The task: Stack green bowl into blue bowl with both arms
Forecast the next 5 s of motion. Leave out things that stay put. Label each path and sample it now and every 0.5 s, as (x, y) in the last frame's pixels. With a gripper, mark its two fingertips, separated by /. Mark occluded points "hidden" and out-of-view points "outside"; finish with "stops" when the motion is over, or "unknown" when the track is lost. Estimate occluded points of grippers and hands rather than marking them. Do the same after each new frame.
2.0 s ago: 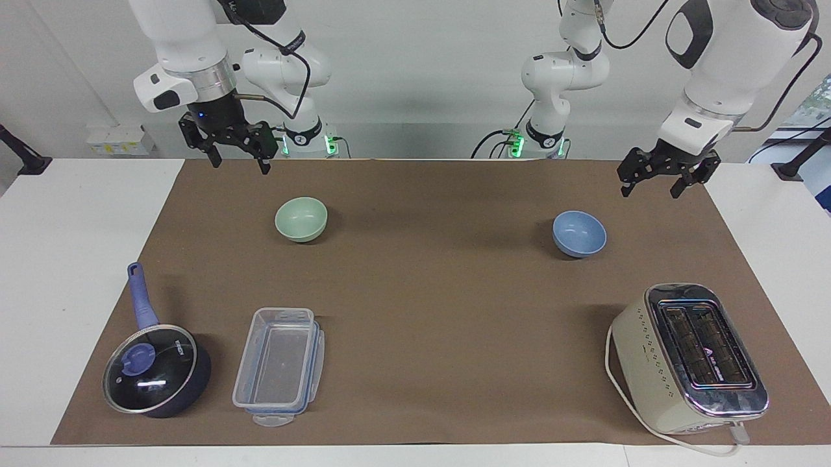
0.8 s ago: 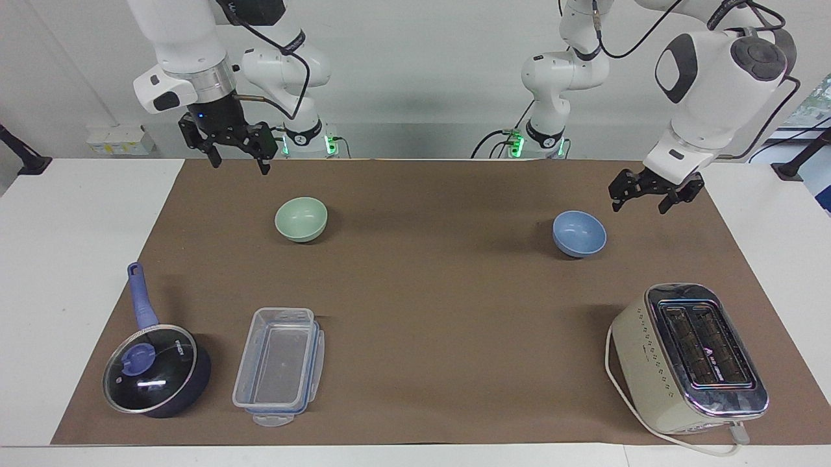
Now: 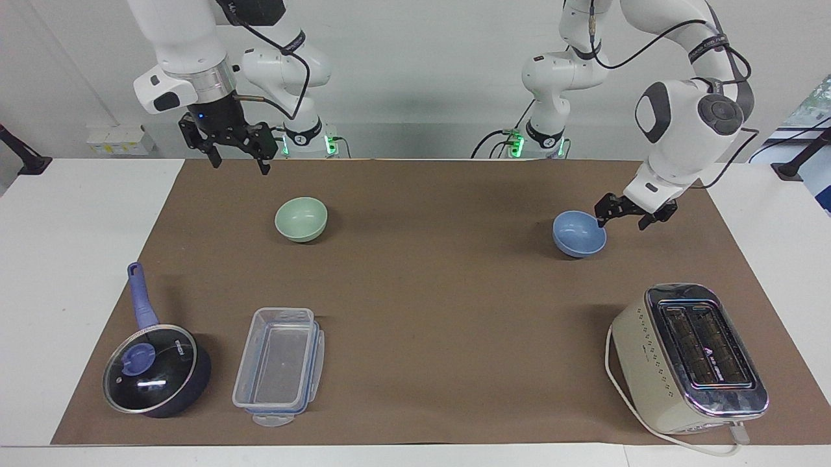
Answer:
blue bowl: (579, 233) (579, 233) (579, 233) (573, 233) (575, 231) (586, 226) (587, 214) (543, 208) (470, 200) (451, 210) (443, 217)
robot's left gripper: (600, 225)/(638, 227) (586, 228)/(620, 229) (575, 232)/(607, 233) (581, 235)/(592, 236) (592, 235)/(595, 235) (604, 230)/(607, 230) (607, 221)/(611, 222) (562, 215)/(566, 216) (492, 208)/(495, 208) (470, 222)/(473, 222) (454, 222)/(464, 225)
robot's right gripper: (220, 165)/(265, 172) (220, 165)/(265, 172) (219, 166)/(264, 172) (219, 166)/(264, 173) (219, 166)/(263, 173) (219, 166)/(263, 173) (219, 166)/(263, 173) (219, 166)/(264, 173) (218, 166)/(263, 172) (222, 175)/(265, 182) (230, 194)/(270, 200)

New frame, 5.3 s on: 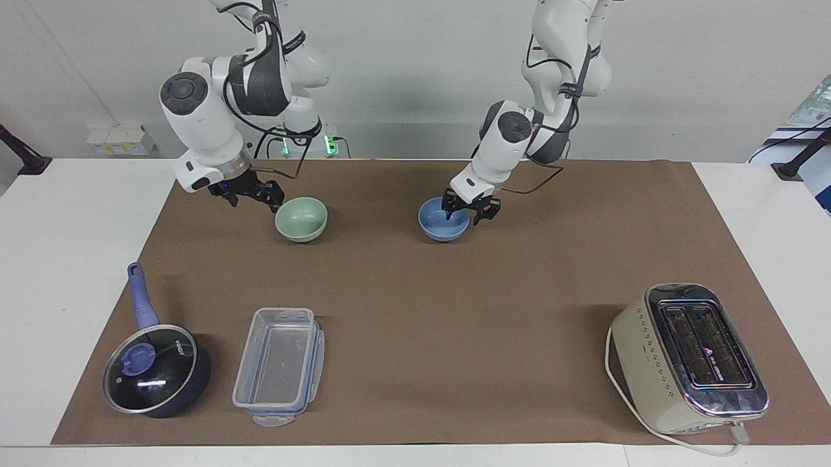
green bowl: (301, 219) (301, 219) (301, 219) (301, 219) (308, 215) (328, 206) (387, 195) (428, 194) (438, 200) (442, 204) (445, 210)
robot's left gripper: (448, 219)/(472, 224) (465, 209)/(499, 214) (524, 211)/(563, 213) (604, 214)/(647, 216) (619, 210)/(665, 212) (620, 197)/(665, 199) (623, 200)/(668, 202) stops
robot's right gripper: (238, 204)/(275, 210) (252, 213)/(286, 215) (260, 218)/(292, 219) (269, 217)/(291, 218) (281, 217)/(284, 217) (301, 207)/(303, 207) (365, 193)/(367, 193) (405, 192)/(407, 192) (412, 198)/(414, 198) (416, 202)/(418, 202) (419, 208)/(421, 208)

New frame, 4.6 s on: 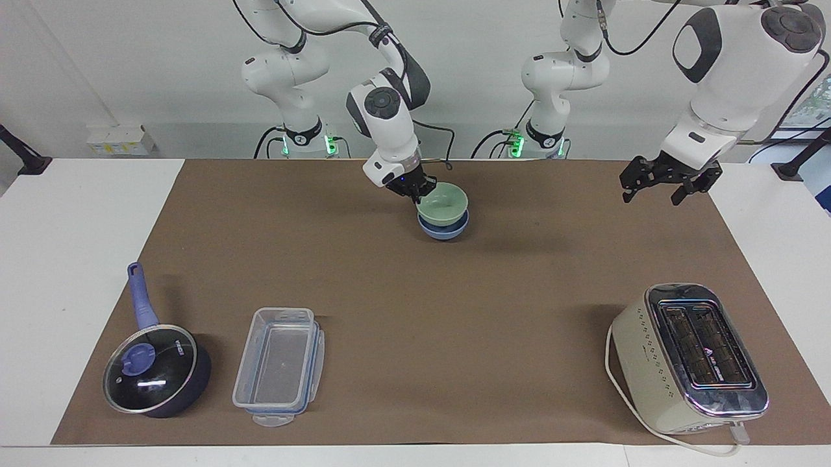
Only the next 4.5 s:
robot's right gripper: (416, 202)/(418, 202) (419, 209)/(421, 209) (419, 209)/(421, 209) (418, 204)/(426, 205) (401, 198)/(427, 198) (320, 204)/(356, 206) (238, 191)/(280, 194) (203, 162)/(250, 166) stops

